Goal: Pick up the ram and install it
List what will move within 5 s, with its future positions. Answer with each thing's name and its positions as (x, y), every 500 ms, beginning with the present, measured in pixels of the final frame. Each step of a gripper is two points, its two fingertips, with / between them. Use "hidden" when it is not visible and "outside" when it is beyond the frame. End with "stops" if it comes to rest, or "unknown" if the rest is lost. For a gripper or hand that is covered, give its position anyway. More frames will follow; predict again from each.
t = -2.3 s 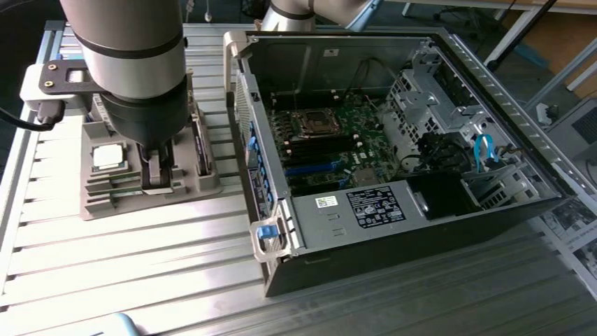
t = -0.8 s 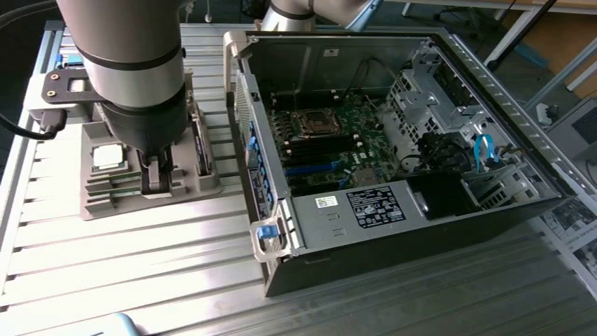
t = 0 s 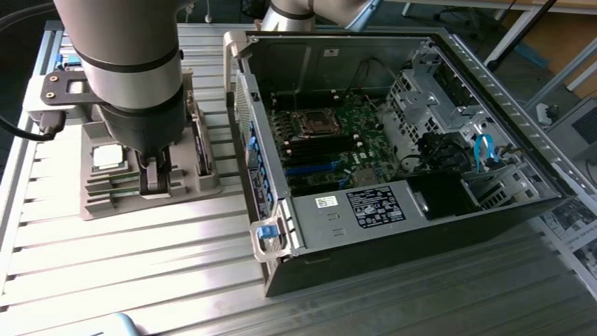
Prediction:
gripper: (162, 173)/(163, 194) (162, 173)/(162, 194) (161, 174)/(162, 195) (160, 174)/(161, 196) (158, 175)/(158, 197) (154, 177)/(155, 198) (149, 178)/(150, 199) (147, 179)/(147, 201) (145, 180)/(145, 202) (142, 181)/(142, 203) (139, 182)/(139, 204)

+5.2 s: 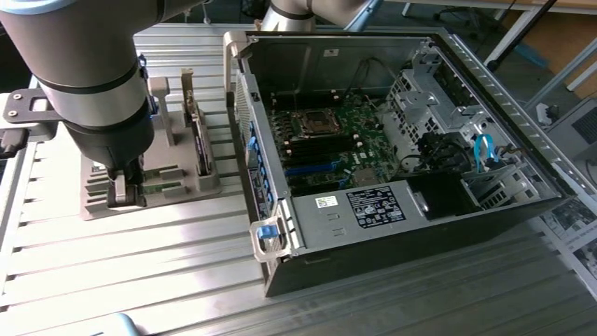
gripper: (138, 183)/(138, 204) (136, 183)/(136, 205) (134, 184)/(134, 205) (132, 184)/(132, 206) (131, 185)/(130, 206) (129, 185)/(128, 206) (128, 184)/(127, 205) stops

